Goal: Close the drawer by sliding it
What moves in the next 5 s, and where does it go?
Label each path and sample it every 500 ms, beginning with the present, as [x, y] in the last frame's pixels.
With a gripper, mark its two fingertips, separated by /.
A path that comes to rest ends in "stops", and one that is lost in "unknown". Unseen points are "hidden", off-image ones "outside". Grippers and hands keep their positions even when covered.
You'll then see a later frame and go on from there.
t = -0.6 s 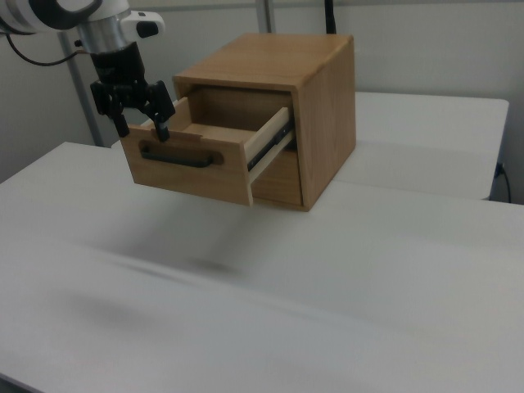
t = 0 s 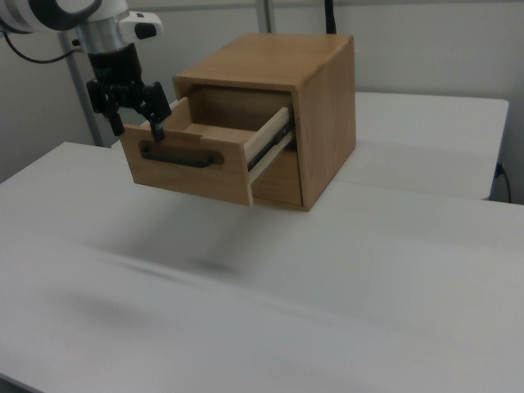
wooden drawer with black handle: [206, 152] [206, 152] [206, 152] [209, 150] [218, 142] [229, 130] [237, 121] stops
gripper: [160, 140]/[123, 135] [160, 141]/[123, 136] [154, 165]/[138, 163] [166, 168]/[165, 168] [192, 146]/[192, 145] [223, 136]/[223, 136] [240, 124]/[240, 124] [245, 123]/[245, 122] [237, 131]/[226, 119] [150, 141]/[136, 127] [138, 143]/[105, 135]

